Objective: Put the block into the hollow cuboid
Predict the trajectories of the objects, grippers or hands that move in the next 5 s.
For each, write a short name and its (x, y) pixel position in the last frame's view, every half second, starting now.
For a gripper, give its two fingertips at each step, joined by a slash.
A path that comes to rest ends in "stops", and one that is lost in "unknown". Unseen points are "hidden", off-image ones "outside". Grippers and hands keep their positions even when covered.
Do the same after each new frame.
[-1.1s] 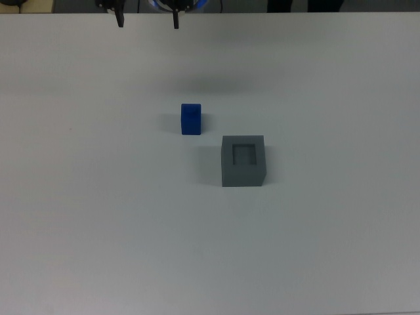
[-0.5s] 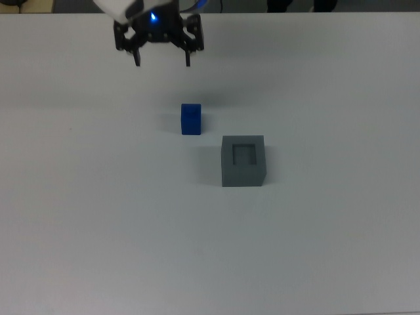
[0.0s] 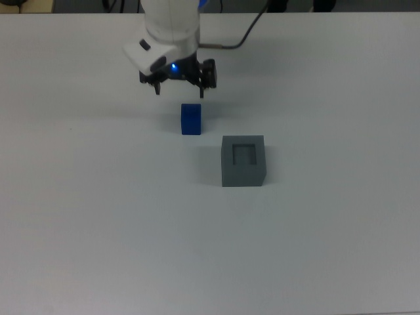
blue block: (191, 119) (191, 119) (188, 114) (187, 106) (208, 122) (246, 141) (247, 148) (247, 148) (249, 148) (249, 148) (245, 144)
gripper: (156, 97)/(196, 101) (167, 115)/(204, 118) (174, 121)/(194, 122) (167, 102)/(189, 105) (189, 124)/(213, 125) (233, 138)/(256, 140) (229, 145)/(252, 148) (228, 147)/(251, 149) (233, 147)/(255, 149) (231, 147)/(253, 148) (228, 143)/(250, 144)

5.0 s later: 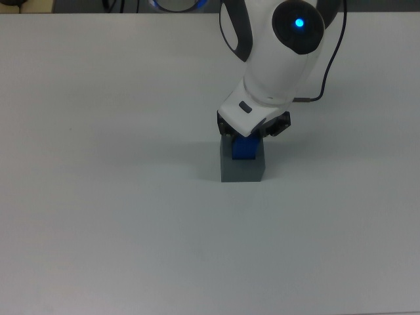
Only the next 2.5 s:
gripper: (228, 143)/(250, 144) (218, 137)/(259, 139) (180, 68)/(227, 74) (94, 12)/(146, 18) (95, 6)/(146, 10) (100, 6)/(151, 10)

